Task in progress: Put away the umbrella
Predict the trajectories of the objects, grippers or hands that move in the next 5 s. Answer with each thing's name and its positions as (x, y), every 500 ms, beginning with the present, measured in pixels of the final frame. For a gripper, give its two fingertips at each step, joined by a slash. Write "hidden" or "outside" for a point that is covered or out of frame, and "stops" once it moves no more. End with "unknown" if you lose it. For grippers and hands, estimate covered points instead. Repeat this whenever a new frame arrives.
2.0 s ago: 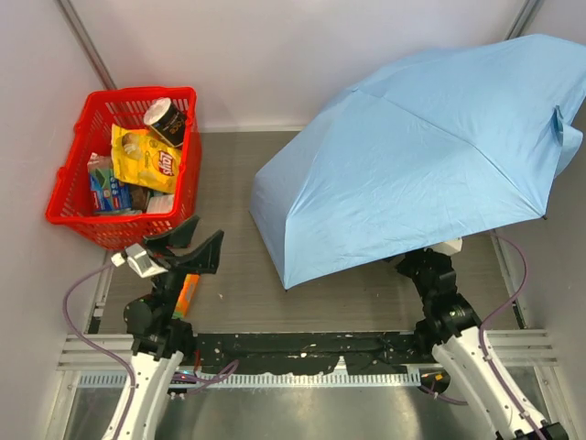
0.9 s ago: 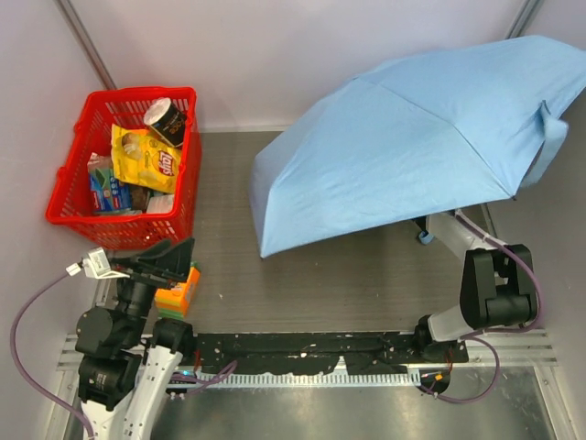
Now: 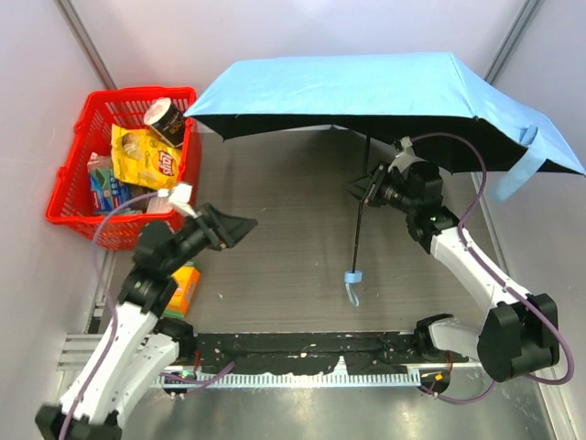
light blue folding umbrella: (385, 115) (389, 96) (384, 113) (362, 106) (354, 100) (352, 102) (352, 99) (352, 98) (353, 105) (355, 115) (365, 129)
robot's left gripper: (243, 222)/(256, 221) (274, 220)/(282, 223) (321, 235)/(329, 236) (338, 240)/(338, 240) (337, 240)/(337, 240) (337, 243)/(338, 243) (338, 244)/(338, 244) (335, 240)/(335, 240) (333, 241)/(334, 241) (332, 247)/(332, 247) (333, 257)/(333, 257)
robot's right gripper: (344, 185)/(345, 186) (372, 147)/(374, 147) (328, 188)/(329, 188) (323, 187)/(325, 188) (335, 137)/(346, 148) (349, 94)/(354, 108) (349, 84)/(350, 91) (349, 85)/(351, 89) (351, 89)/(352, 94) (345, 107)/(347, 110) (350, 132)/(352, 135)

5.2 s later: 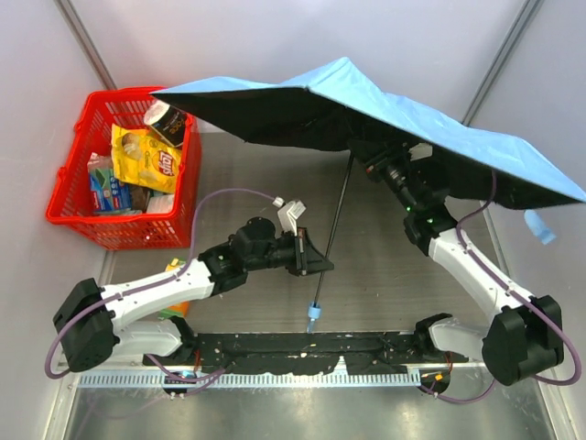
light blue folding umbrella: (369, 134) (331, 82) (334, 91) (347, 104) (358, 103) (366, 97) (350, 124) (335, 147) (336, 143) (340, 133) (337, 167)
robot's left gripper: (331, 260)/(332, 260) (329, 216)/(329, 216) (316, 238)/(316, 237) (317, 237)/(317, 237) (316, 237)/(320, 237) (329, 252)/(331, 251) (335, 222)/(336, 222) (339, 201)/(339, 201) (310, 230)/(320, 229) (228, 203)/(242, 207) (223, 203)/(241, 202)
robot's right gripper: (347, 143)/(349, 146) (308, 171)/(309, 173) (308, 129)/(317, 141) (322, 115)/(328, 126) (330, 116)/(331, 120) (338, 115)/(340, 118) (345, 123)/(348, 127) (320, 178)/(323, 181) (325, 159)/(328, 162) (329, 135)/(333, 138) (315, 221)/(319, 223)

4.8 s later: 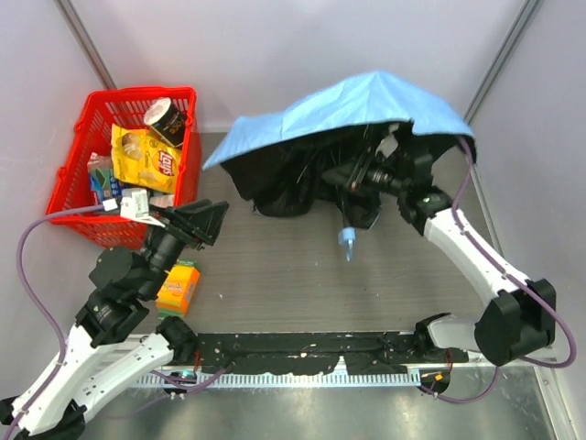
light blue folding umbrella: (341, 142) (332, 208) (363, 135) (359, 136) (357, 137) (347, 151) (343, 162) (340, 172) (338, 183) (345, 199) (339, 202)
robot's left gripper: (212, 198)/(228, 200) (226, 213)/(246, 211) (220, 208)/(232, 204) (254, 205)/(255, 204) (299, 193)/(300, 193) (293, 208)/(300, 205) (278, 213)/(281, 211) (315, 187)/(317, 186) (282, 255)/(292, 253) (233, 199)/(254, 196) (250, 184)/(261, 176)
robot's right gripper: (323, 176)/(327, 179) (315, 236)/(319, 238) (343, 159)/(345, 162) (344, 156)/(344, 159) (342, 159)/(342, 163) (333, 174)/(333, 177) (333, 165)/(334, 169) (318, 188)/(319, 190) (318, 204)/(321, 205) (322, 222)/(323, 223) (316, 234)/(318, 229)

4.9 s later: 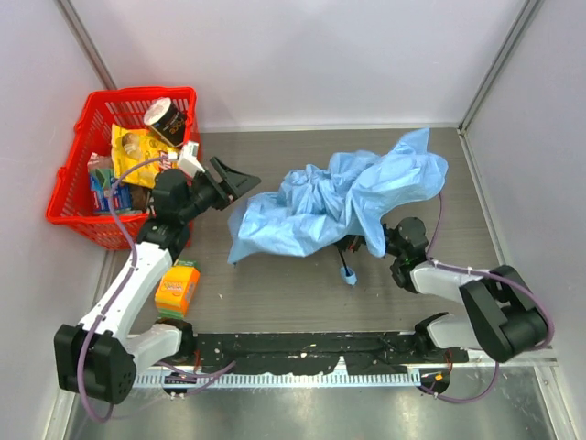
light blue folding umbrella: (339, 202) (340, 204) (340, 206) (341, 208) (340, 212) (340, 214) (333, 215) (313, 215) (293, 216) (295, 211) (303, 210)
robot's left gripper: (246, 187)/(258, 178) (283, 186)/(299, 195) (291, 201)/(311, 199) (315, 192)/(329, 195) (327, 189)/(331, 190) (333, 189)/(338, 191) (313, 184)/(314, 185) (274, 166)/(276, 166) (275, 181)/(276, 181) (286, 180)/(287, 179) (295, 178)/(296, 178)
robot's right gripper: (318, 231)/(320, 226) (316, 240)/(318, 235) (317, 239)/(320, 234) (317, 238)/(319, 232) (317, 236)/(320, 231) (314, 240)/(317, 235) (317, 246)/(333, 233) (333, 253)/(349, 244) (290, 199)/(307, 188) (284, 213)/(301, 199) (282, 212)/(296, 199)

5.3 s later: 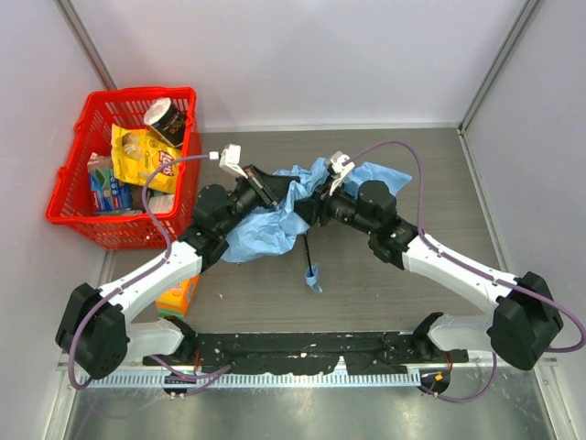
light blue folding umbrella: (307, 210) (306, 213) (306, 215) (304, 218) (296, 220) (305, 212) (318, 191) (302, 202) (293, 209) (290, 211) (292, 193)
robot's left gripper: (298, 178)/(299, 178) (306, 178)/(307, 178) (298, 188)/(299, 189) (296, 195)/(297, 196) (295, 191)/(296, 191) (285, 188)/(286, 187) (286, 184)/(287, 184) (276, 166)/(278, 165) (250, 164)/(251, 163) (259, 180)/(260, 178) (266, 184)/(266, 183)
robot's right gripper: (288, 205)/(296, 199) (289, 212)/(306, 196) (306, 228)/(325, 210) (302, 212)/(322, 189) (284, 220)/(302, 198) (277, 209)/(299, 197) (291, 206)/(314, 193) (289, 241)/(296, 228) (257, 263)/(257, 263) (250, 244)/(250, 244) (263, 209)/(263, 209)

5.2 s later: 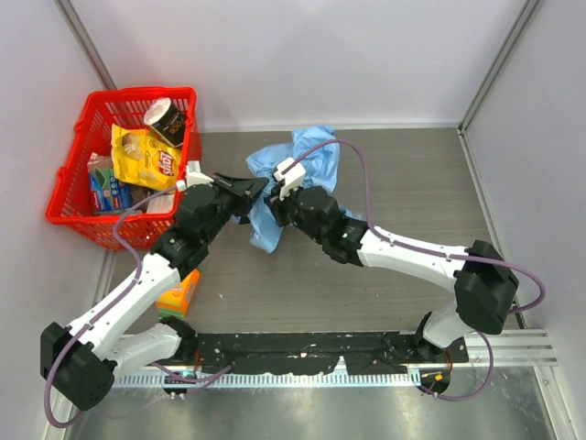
light blue folding umbrella: (293, 186) (283, 194) (281, 206) (281, 203) (279, 191) (281, 186) (294, 198) (290, 216) (288, 209) (279, 197) (272, 188)
robot's left gripper: (266, 180)/(266, 179) (265, 181)/(266, 180) (266, 182)/(267, 181) (269, 184)/(269, 183) (274, 185)/(274, 185) (287, 194)/(287, 194) (292, 189)/(292, 188) (289, 183)/(289, 183) (292, 182)/(292, 182) (297, 184)/(297, 184) (305, 184)/(305, 184)
robot's right gripper: (267, 196)/(267, 196) (273, 243)/(284, 226) (283, 224)/(306, 204) (265, 224)/(288, 201) (265, 203)/(290, 183) (271, 204)/(294, 184) (288, 208)/(311, 182) (301, 232)/(321, 203) (309, 222)/(332, 197) (284, 214)/(304, 189) (281, 199)/(291, 187)

